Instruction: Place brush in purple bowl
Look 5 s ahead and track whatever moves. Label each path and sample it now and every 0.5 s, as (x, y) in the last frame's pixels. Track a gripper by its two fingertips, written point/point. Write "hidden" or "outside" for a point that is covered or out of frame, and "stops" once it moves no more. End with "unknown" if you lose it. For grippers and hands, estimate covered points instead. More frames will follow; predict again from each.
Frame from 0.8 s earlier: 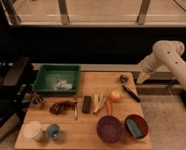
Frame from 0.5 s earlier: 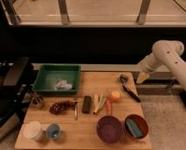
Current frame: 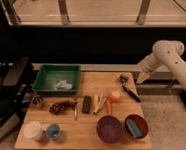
robot's right gripper: (139, 82)/(139, 67) (139, 83)/(139, 67) (139, 83)/(139, 67) (139, 83)/(139, 67) (139, 82)/(141, 67) (138, 85)/(142, 72) (135, 90)/(140, 78) (132, 93)/(136, 83) (127, 96)/(132, 86) (124, 96)/(126, 90) (125, 94)/(126, 93)

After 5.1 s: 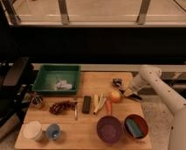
black-handled brush: (126, 90) (128, 85) (131, 81) (127, 85) (128, 100) (128, 100) (125, 104) (123, 113) (120, 122) (118, 126) (118, 128)
robot's right gripper: (126, 93)/(126, 93) (129, 88)/(130, 87) (132, 84)/(132, 83) (133, 88)/(133, 87) (137, 101)/(136, 100) (137, 103)/(137, 102) (135, 106)/(135, 104) (132, 118)/(131, 116) (130, 124)/(129, 122) (131, 133)/(125, 123) (134, 138)/(123, 118)

